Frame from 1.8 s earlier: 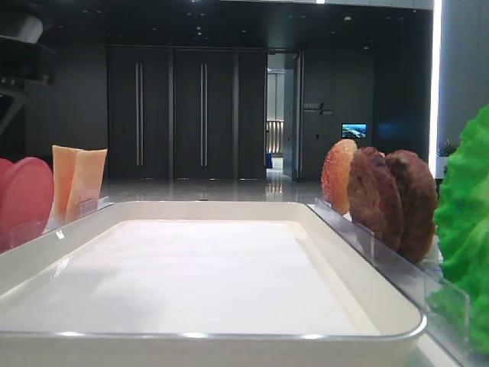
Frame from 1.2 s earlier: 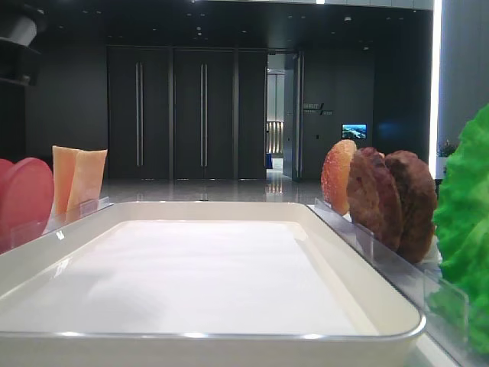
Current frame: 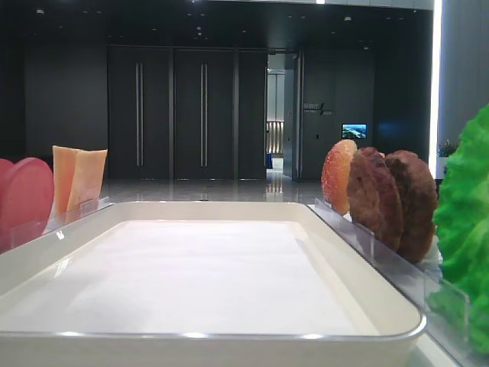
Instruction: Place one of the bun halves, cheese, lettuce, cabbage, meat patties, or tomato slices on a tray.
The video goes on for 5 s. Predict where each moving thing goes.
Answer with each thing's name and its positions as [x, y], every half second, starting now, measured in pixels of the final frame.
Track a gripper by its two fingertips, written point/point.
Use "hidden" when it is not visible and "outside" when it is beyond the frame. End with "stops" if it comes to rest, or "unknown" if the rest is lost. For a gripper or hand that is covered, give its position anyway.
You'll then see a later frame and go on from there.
flat bun half with pale cut face: hidden hidden [56, 106] [155, 128] [190, 195] [205, 229] [205, 238] [204, 245] [192, 255] [180, 269] [173, 288]
robot's left gripper: outside outside [44, 58]/[67, 53] [119, 104]/[138, 92] [170, 190]/[188, 178] [179, 219]/[196, 207] [178, 224]/[196, 212] [177, 236]/[194, 224] [150, 254]/[201, 222] [97, 259]/[174, 217] outside/[64, 178]

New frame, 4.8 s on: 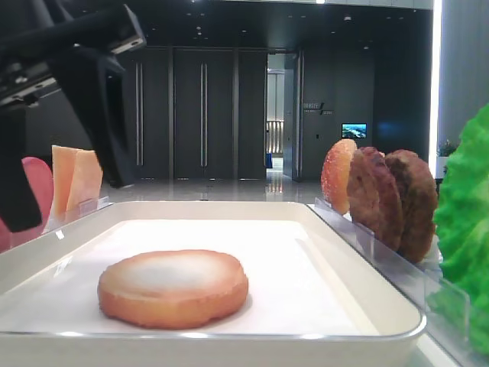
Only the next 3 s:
robot's left gripper: [37, 236]/[123, 199] outside outside outside outside outside outside

